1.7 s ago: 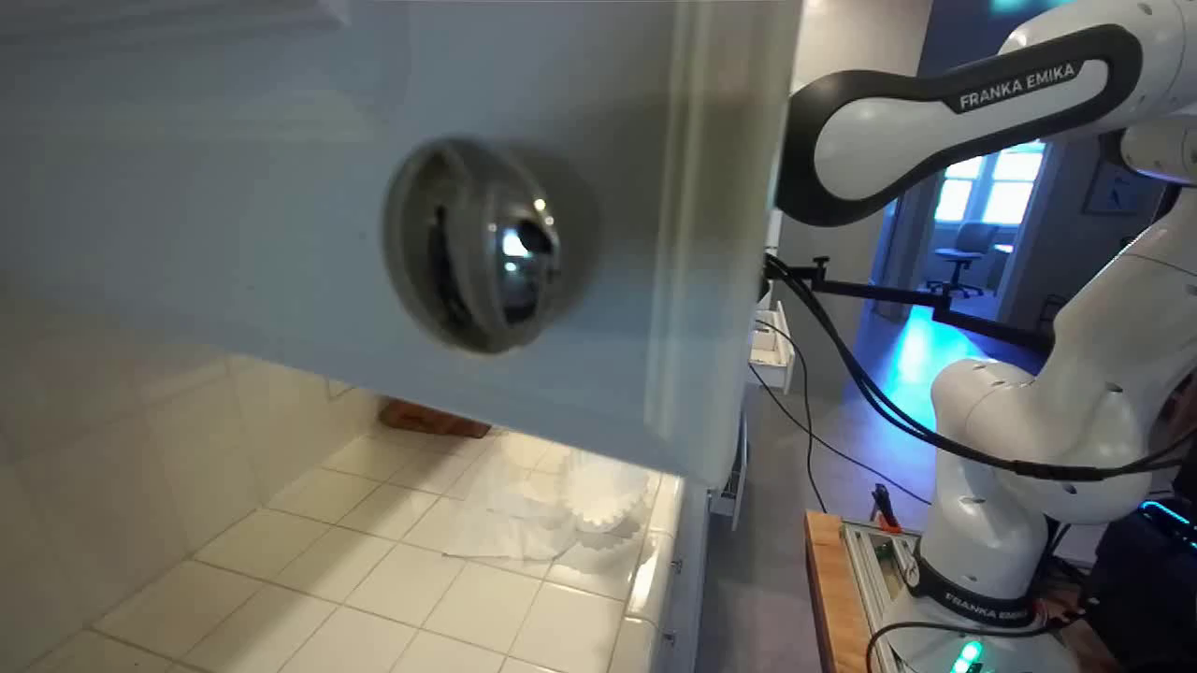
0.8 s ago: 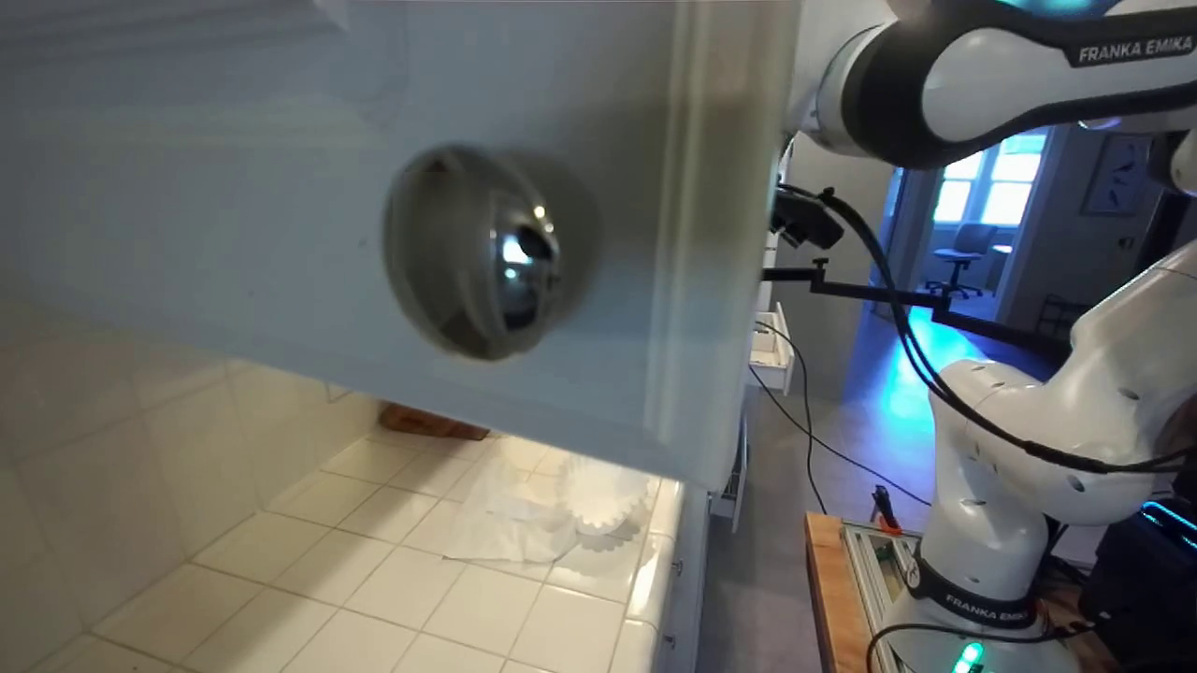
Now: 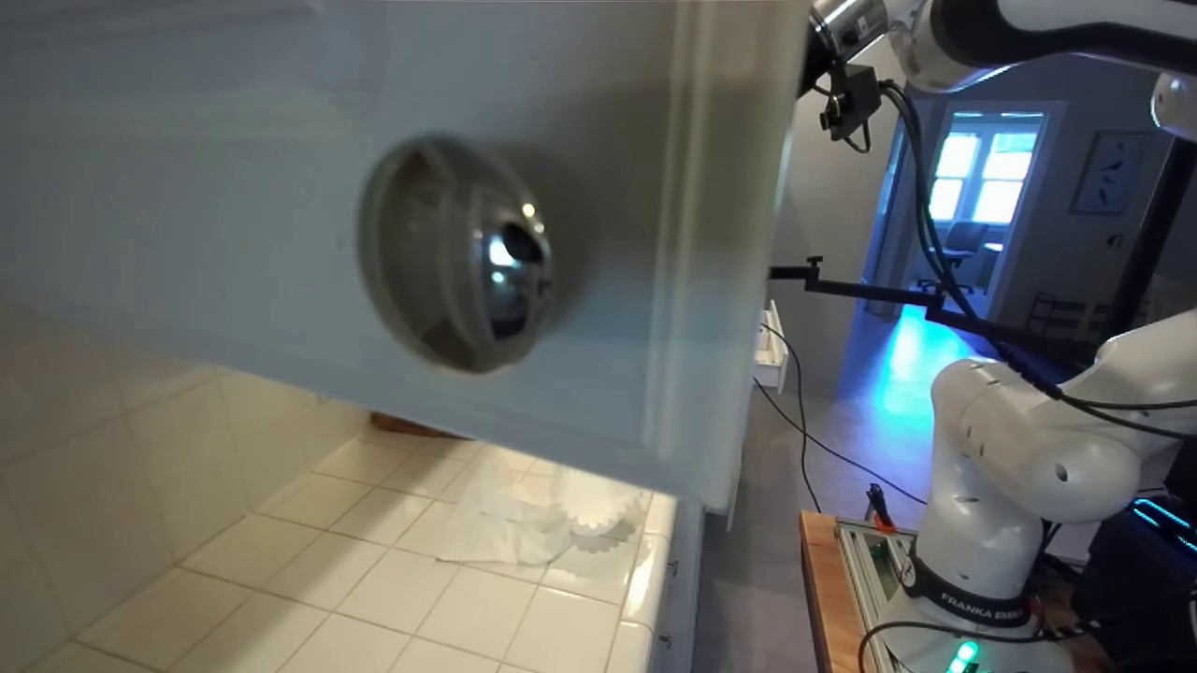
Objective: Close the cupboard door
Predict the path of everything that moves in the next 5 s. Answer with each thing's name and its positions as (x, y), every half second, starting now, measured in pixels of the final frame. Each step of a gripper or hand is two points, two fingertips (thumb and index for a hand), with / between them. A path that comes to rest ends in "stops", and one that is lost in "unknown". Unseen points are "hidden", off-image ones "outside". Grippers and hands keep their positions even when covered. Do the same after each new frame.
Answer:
human hand: outside outside outside (1115, 178)/(1095, 181) (1100, 179)/(1079, 181) outside outside (1177, 236)/(1160, 247) (1130, 237)/(1112, 247) (1133, 236)/(1117, 245) outside
gripper: (683, 153)/(671, 142) (707, 113)/(693, 92) (753, 91)/(745, 74) (774, 87)/(770, 70) (792, 68)/(781, 61) (788, 58)/(774, 52) (788, 60)/(775, 55) (793, 67)/(783, 64) (773, 63)/(767, 61) (753, 59)/(748, 56) (749, 58)/(746, 56)

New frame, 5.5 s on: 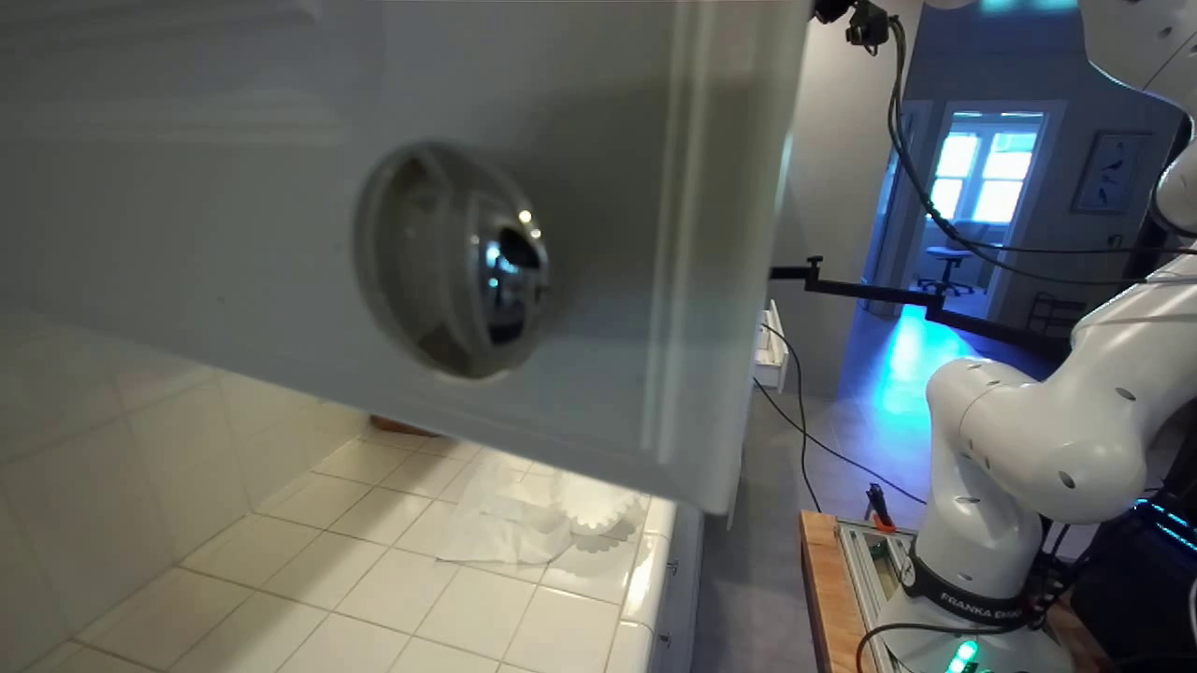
gripper: (746, 58)/(746, 61) (741, 50)/(748, 56) (744, 30)/(758, 41) (751, 22)/(771, 37) (742, 17)/(766, 37) (717, 10)/(749, 29) (692, 3)/(728, 21) (648, 8)/(676, 20) (612, 19)/(634, 31) (583, 25)/(601, 37) (550, 46)/(564, 64)

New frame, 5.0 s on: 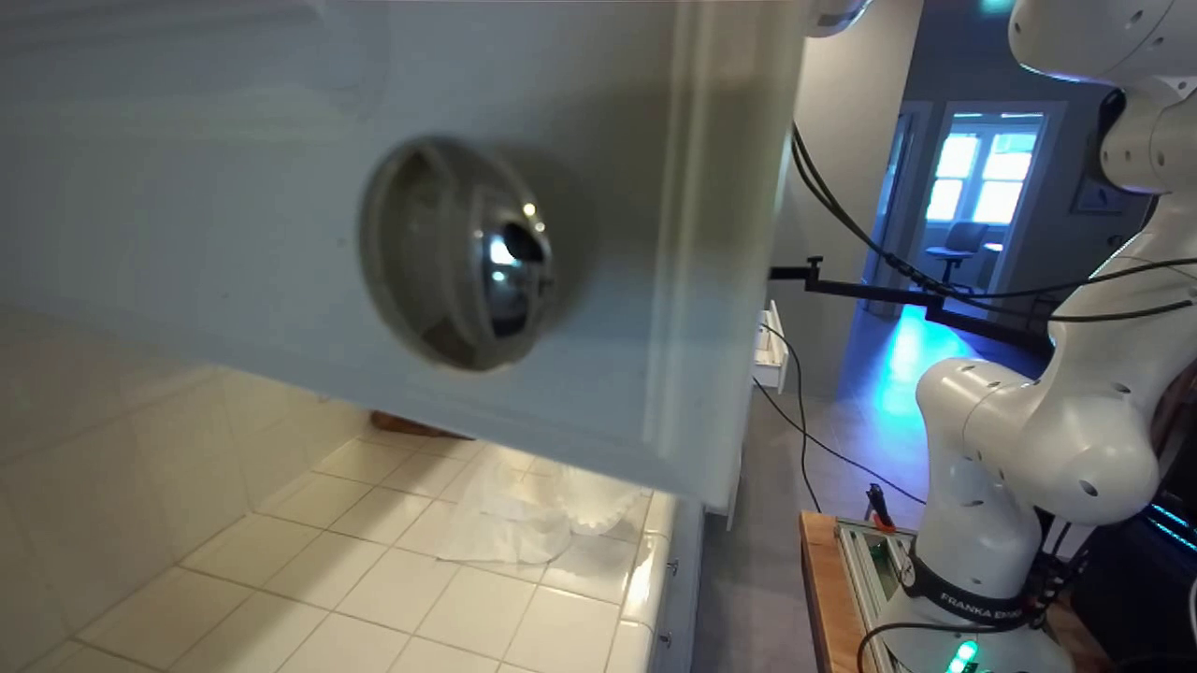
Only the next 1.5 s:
gripper: (550, 46)/(564, 64) (533, 60)/(539, 82) (528, 57)/(532, 81) (562, 60)/(556, 87)

